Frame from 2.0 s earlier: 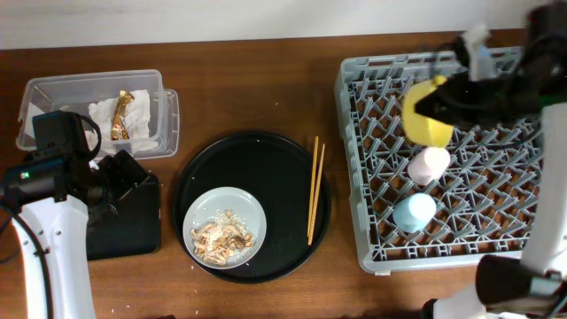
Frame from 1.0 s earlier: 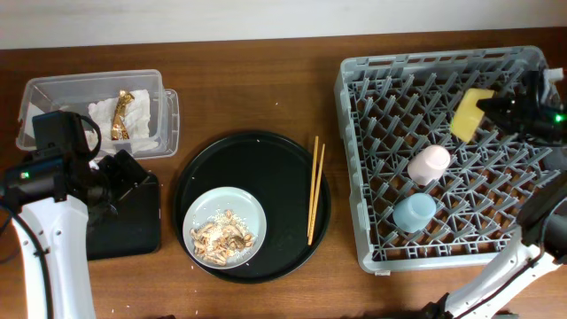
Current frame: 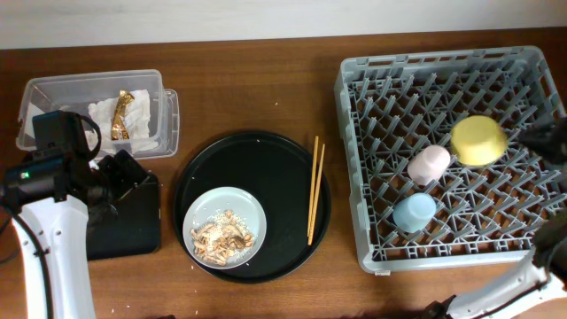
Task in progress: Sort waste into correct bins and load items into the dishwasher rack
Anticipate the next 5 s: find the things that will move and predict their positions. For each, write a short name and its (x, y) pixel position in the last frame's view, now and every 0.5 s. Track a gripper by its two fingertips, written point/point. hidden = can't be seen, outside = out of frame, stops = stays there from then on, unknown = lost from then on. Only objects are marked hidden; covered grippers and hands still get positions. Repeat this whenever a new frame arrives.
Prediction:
wooden chopstick: (316, 195) (316, 195) (316, 195) (316, 195) (316, 195) (316, 195) (315, 195) (311, 195) (316, 182) (375, 130) (365, 149)
robot's right gripper: (519, 134)/(520, 138) (470, 112)/(471, 113) (479, 134)/(479, 134) (516, 158)/(516, 158) (390, 119)/(436, 127) (310, 170)/(325, 170) (314, 190)/(328, 190) (311, 196)/(312, 196) (302, 188)/(303, 188) (378, 120)/(379, 120) (361, 125)/(380, 123)

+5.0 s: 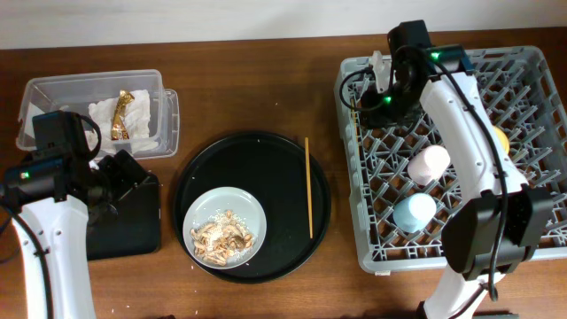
wooden chopstick: (309, 188) (309, 188) (309, 188) (327, 176) (347, 163) (366, 151) stops
pale grey plate: (224, 228) (224, 228) (224, 228) (224, 228) (224, 228) (224, 228) (224, 228) (224, 228) (224, 227) (220, 224) (215, 219)
robot's left gripper: (102, 213)/(140, 177) (101, 213)/(139, 177) (101, 213)/(139, 177) (101, 213)/(139, 177) (101, 213)/(139, 177) (102, 213)/(140, 177) (187, 212)/(228, 189) (248, 206)/(277, 204) (255, 212)/(278, 207) (254, 218)/(268, 214) (256, 220)/(256, 220)
robot's right gripper: (361, 125)/(380, 123) (300, 164)/(318, 162) (302, 185)/(314, 185) (328, 148)/(329, 148) (353, 132)/(389, 129) (487, 140)/(534, 171) (507, 147)/(552, 184) stops

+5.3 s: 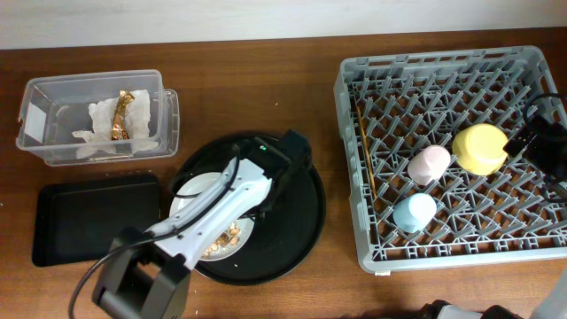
pale grey plate: (212, 216) (164, 199) (121, 183) (104, 180) (95, 176) (97, 181) (197, 191) (232, 192) (260, 193) stops
peanut shells and rice scraps: (210, 231) (164, 217) (122, 205) (112, 216) (110, 222) stops
robot's left gripper: (253, 209)/(253, 209) (203, 173)/(203, 173) (152, 152)/(152, 152) (113, 149)/(113, 149) (93, 146)/(93, 146) (91, 160)/(91, 160) (212, 172)/(212, 172) (252, 190)/(288, 185) (77, 205)/(122, 166) stops
robot's right gripper: (507, 147)/(552, 184) (507, 147)/(552, 184) (507, 147)/(552, 184) (507, 147)/(552, 184) (507, 147)/(552, 184) (507, 147)/(552, 183) (506, 147)/(551, 184) (506, 147)/(552, 183) (467, 142)/(498, 182) (297, 160)/(345, 163) (281, 190)/(308, 187)

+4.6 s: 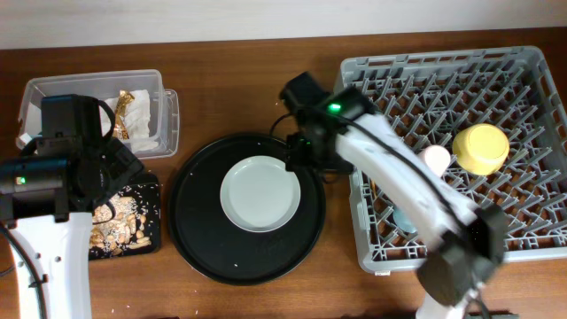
pale grey plate: (260, 193) (260, 193) (257, 195) (349, 103) (392, 82) (377, 93) (375, 95) stops
robot's right gripper: (297, 166)/(334, 168) (281, 190)/(308, 187) (296, 196)/(296, 196) (398, 111)/(398, 111) (428, 90)/(428, 90) (415, 89)/(415, 89) (398, 85)/(451, 97) (425, 204)/(486, 217) (424, 217)/(477, 222) (373, 203)/(413, 190) (375, 202)/(415, 188)

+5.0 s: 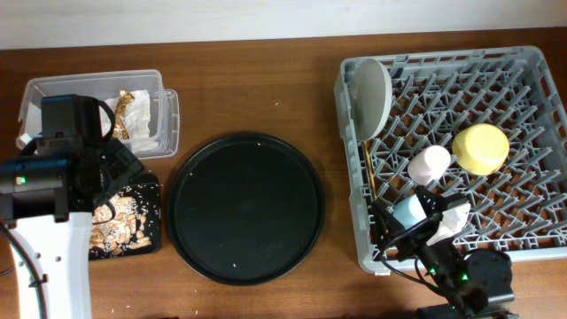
robot's left gripper: (76, 205)/(122, 166) (76, 205)/(122, 166) (76, 205)/(122, 166) (76, 205)/(122, 166) (76, 205)/(122, 166) (76, 215)/(123, 176) (134, 213)/(183, 208) (143, 210)/(190, 206) (134, 204)/(184, 200) stops
robot's right gripper: (375, 202)/(415, 188) (380, 207)/(422, 197) (375, 201)/(417, 188) (382, 199)/(427, 187) (387, 197)/(432, 188) stops

